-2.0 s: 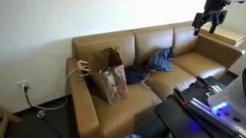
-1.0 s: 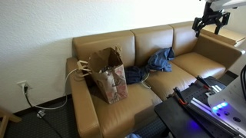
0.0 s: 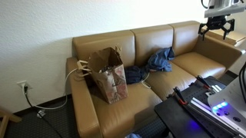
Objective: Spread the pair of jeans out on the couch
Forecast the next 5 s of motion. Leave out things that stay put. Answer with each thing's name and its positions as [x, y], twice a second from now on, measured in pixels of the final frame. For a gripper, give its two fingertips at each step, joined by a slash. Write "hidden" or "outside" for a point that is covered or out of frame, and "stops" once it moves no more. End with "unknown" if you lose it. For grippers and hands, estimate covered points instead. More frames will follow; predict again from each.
gripper: [222, 39]/[204, 41] [220, 39]/[204, 37] [211, 41]/[198, 38] [190, 48]/[184, 42] [188, 50]/[182, 44] [181, 51]/[178, 44] [177, 50]/[176, 43] [177, 51]/[177, 44] [174, 51]/[177, 44] [172, 50]/[174, 44] [170, 51]/[172, 44]

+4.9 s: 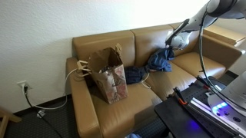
blue jeans: [160, 61] [160, 61] [160, 61] [160, 61] [161, 61] [167, 57] [171, 50] [174, 43] [180, 45] [189, 45] [179, 46]
gripper: [169, 49]/[171, 43] [174, 54]/[175, 48] [171, 54]/[173, 48] [171, 55]/[171, 51] [173, 54]/[173, 54] [187, 42]/[188, 42] [202, 16]/[202, 15] [201, 1]/[201, 0] outside outside outside

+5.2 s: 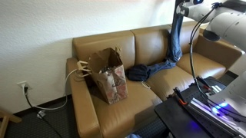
blue jeans: [171, 47] [169, 46] [167, 46] [164, 49] [159, 52] [157, 53] [155, 55] [154, 59] [153, 62] [152, 64] [153, 72]
gripper: outside outside [156, 4]/[156, 4] [148, 11]/[148, 11] [131, 22]/[131, 22] [129, 28]/[129, 28] [128, 35]/[128, 35] [128, 44]/[128, 43] [130, 54]/[130, 54] [128, 56]/[128, 56] [137, 77]/[136, 75]

